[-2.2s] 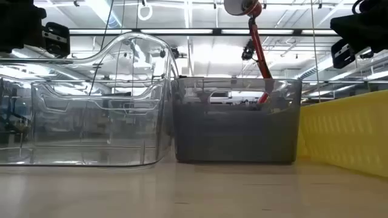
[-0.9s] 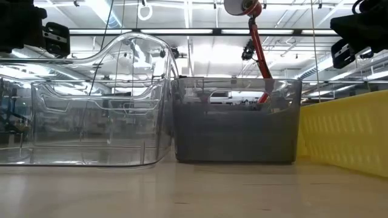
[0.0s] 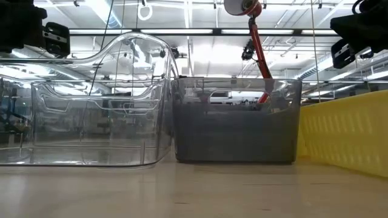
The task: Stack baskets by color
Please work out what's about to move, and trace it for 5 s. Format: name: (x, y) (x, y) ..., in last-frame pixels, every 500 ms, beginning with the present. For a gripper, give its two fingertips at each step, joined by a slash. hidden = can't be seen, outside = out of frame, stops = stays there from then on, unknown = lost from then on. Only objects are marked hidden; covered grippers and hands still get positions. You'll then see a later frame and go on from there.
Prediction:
robot's right gripper: (330, 24)/(329, 25) (330, 24)/(329, 25) (330, 24)/(329, 25) (330, 24)/(329, 25) (330, 24)/(329, 25) (323, 23)/(322, 24) (309, 26)/(309, 27) (310, 21)/(310, 21) (323, 16)/(323, 17) (315, 33)/(314, 35) (346, 76)/(344, 79)

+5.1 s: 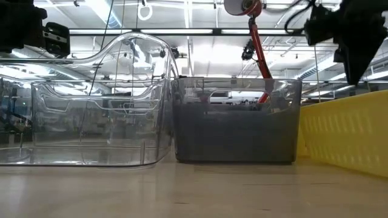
yellow perforated basket: (373, 133) (373, 133) (373, 133) (368, 133) (361, 133) (361, 133) (361, 133) (361, 133) (365, 124) (370, 128) (373, 133)
yellow perforated basket: hidden hidden hidden hidden hidden hidden hidden (331, 58) (331, 79) (338, 94) (343, 102)
robot's right gripper: (357, 82)/(355, 86) (376, 103)/(367, 105) outside outside outside outside outside (361, 74)/(361, 74) (371, 93)/(371, 93) (368, 90)/(368, 90) outside

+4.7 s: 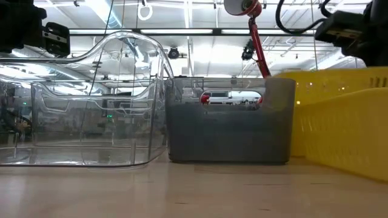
yellow perforated basket: (373, 133) (373, 133) (373, 133) (373, 133) (373, 133) (373, 133) (373, 133) (363, 108) (353, 84) (345, 77) (342, 92)
yellow perforated basket: (341, 97) (344, 105) (343, 124) (341, 128) stops
robot's right gripper: (382, 98)/(383, 98) (387, 100)/outside (377, 98)/outside (381, 94)/outside outside outside outside outside outside (370, 82)/(371, 82) (380, 90)/(382, 90)

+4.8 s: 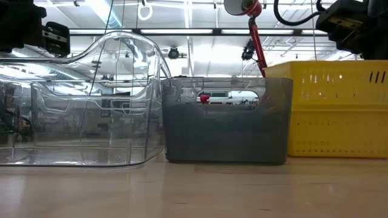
translucent gray basket: (227, 120) (227, 120) (227, 120) (227, 120) (227, 120) (227, 120) (227, 120) (227, 120) (227, 120) (231, 119) (228, 74)
yellow perforated basket: (341, 88) (343, 97) (342, 110) (339, 124) stops
robot's right gripper: (379, 88)/(380, 88) (378, 89)/(381, 89) (381, 84)/outside (301, 52)/(314, 65) (230, 33)/(234, 52) (211, 36)/(214, 51) (222, 65)/(220, 79) (218, 105)/(215, 109) (222, 136)/(220, 134) (229, 138)/(228, 139) (229, 70)/(229, 70)

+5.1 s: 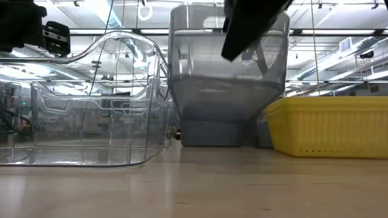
translucent gray basket: (227, 62) (233, 36) (226, 46) (220, 62) (215, 79) (214, 92) (215, 108) (215, 117) stops
robot's right gripper: (228, 58)/(228, 58) (238, 12)/(237, 12) (230, 38)/(230, 38) (222, 66)/(222, 66) (213, 87)/(213, 87) (213, 100)/(213, 100) (214, 99)/(214, 100) (213, 88)/(213, 90) (233, 71)/(233, 75) (269, 76)/(268, 78) (296, 94)/(294, 97)

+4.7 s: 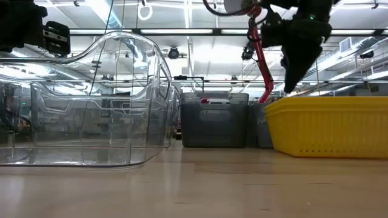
translucent gray basket: (279, 125) (279, 125) (279, 125) (279, 125) (279, 125) (279, 125) (279, 125) (282, 125) (285, 120) (280, 103) (273, 83)
robot's right gripper: (287, 91)/(286, 93) (301, 95)/(297, 98) (315, 107)/(307, 105) (312, 110)/(304, 108) (308, 119)/(301, 118) (305, 121)/(301, 120) (306, 125)/(302, 125) (307, 125)/(305, 125) (305, 121)/(305, 121) (297, 101)/(297, 101) (287, 79)/(286, 79)

